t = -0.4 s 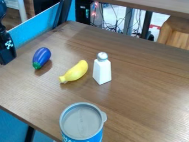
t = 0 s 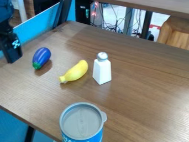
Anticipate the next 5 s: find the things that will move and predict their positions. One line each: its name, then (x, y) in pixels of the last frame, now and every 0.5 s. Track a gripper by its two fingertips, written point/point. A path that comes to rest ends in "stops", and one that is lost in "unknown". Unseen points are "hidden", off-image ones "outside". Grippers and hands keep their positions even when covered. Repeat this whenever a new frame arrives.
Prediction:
purple toy eggplant: (42, 58) (42, 58) (42, 58) (42, 58) (41, 58) (39, 58) (27, 47) (10, 51) (5, 70) (1, 80) (0, 81)
black robot gripper: (15, 60)/(0, 50) (25, 59)/(9, 50) (34, 57)/(18, 50) (44, 55)/(27, 50) (45, 63)/(30, 59) (44, 67)/(32, 64) (33, 58)/(19, 53) (13, 64)/(3, 57) (5, 82)/(0, 75) (1, 91)/(0, 84) (0, 92)/(0, 82)

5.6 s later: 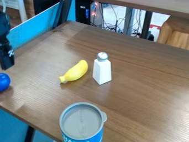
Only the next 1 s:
black robot gripper: (8, 68)/(0, 58) (39, 52)/(25, 42) (44, 71)/(31, 57)

